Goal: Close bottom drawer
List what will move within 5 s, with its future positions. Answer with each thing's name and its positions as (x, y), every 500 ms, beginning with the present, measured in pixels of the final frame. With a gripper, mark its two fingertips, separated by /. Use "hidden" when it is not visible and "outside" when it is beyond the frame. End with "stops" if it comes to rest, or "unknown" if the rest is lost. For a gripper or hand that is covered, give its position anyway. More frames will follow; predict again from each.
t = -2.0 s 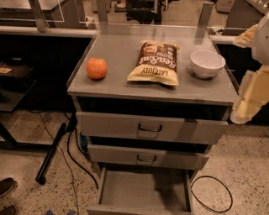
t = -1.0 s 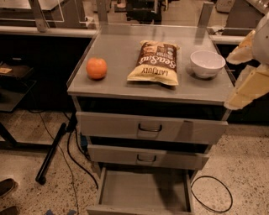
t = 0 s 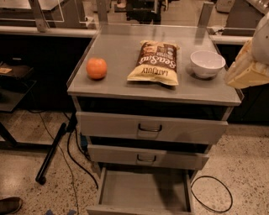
robot gripper with yellow fingers: (225, 79)/(228, 84) (227, 108)/(229, 113) (225, 149)/(228, 153) (221, 169)/(224, 174) (219, 190)/(221, 194) (213, 211)/(215, 213) outside outside outside outside outside

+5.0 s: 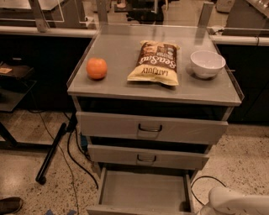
grey bottom drawer: (143, 193) (143, 193) (143, 193) (143, 193) (143, 193) (143, 193) (143, 193) (143, 191) (143, 189) (143, 187) (143, 185)
robot gripper with yellow fingers: outside outside outside outside outside outside outside (174, 212)/(174, 213) (173, 210)/(174, 213) (173, 207)/(173, 211) (171, 199)/(171, 204)

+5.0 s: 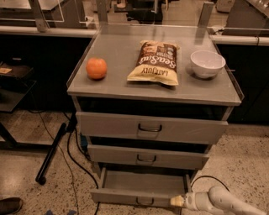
robot gripper with yellow fingers: (171, 199)/(171, 204) (171, 195)/(171, 199) (171, 188)/(171, 191) (172, 186)/(172, 190) (176, 190)/(176, 194) (180, 192)/(179, 195) (179, 185)/(178, 189) (183, 189)/(183, 193) (184, 191)/(183, 195) (182, 192)/(182, 195) (181, 192)/(180, 196)

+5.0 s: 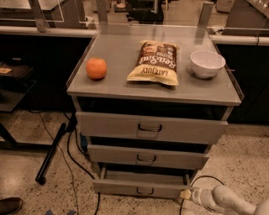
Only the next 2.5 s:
grey bottom drawer: (144, 180) (144, 176) (145, 175) stops
robot gripper with yellow fingers: (181, 192)/(180, 196) (182, 186)/(181, 190) (183, 183)/(182, 187) (182, 181)/(181, 185) (181, 180)/(180, 183) (180, 178)/(179, 182)

